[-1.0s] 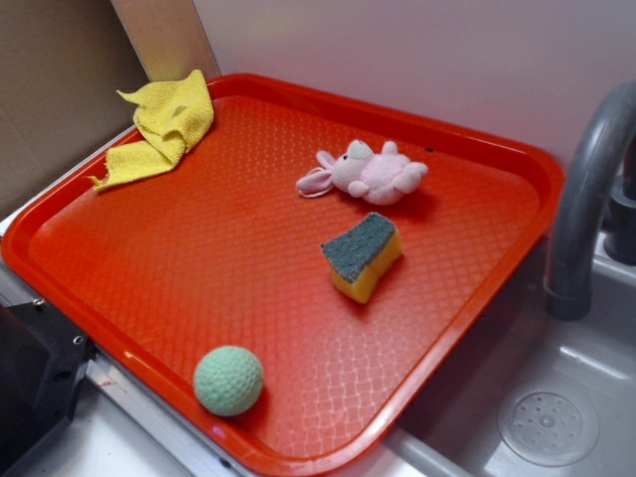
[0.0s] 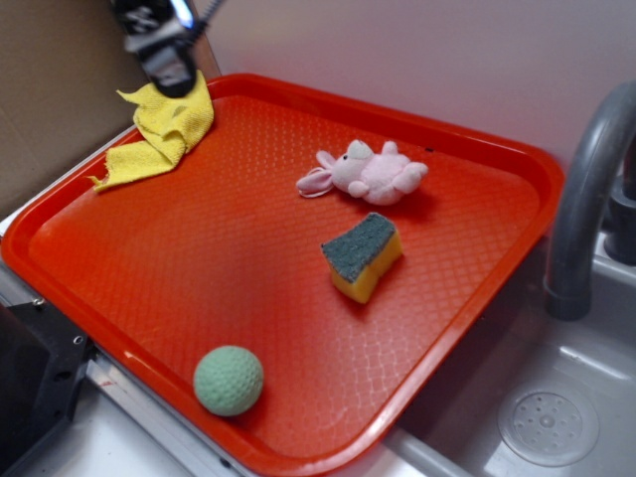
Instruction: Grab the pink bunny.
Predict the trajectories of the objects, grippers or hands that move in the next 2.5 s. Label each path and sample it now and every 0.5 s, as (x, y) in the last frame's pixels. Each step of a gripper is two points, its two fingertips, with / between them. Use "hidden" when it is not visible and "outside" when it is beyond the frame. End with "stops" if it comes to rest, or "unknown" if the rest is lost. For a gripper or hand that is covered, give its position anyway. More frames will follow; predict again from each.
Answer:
pink plush bunny: (366, 173) (366, 173) (366, 173) (366, 172) (369, 169) (275, 97)
black robot gripper: (179, 94)/(180, 53) (224, 101)/(223, 58) (285, 131)/(280, 85) (357, 199)/(353, 153) (373, 213)/(369, 179) (286, 139)/(283, 108)

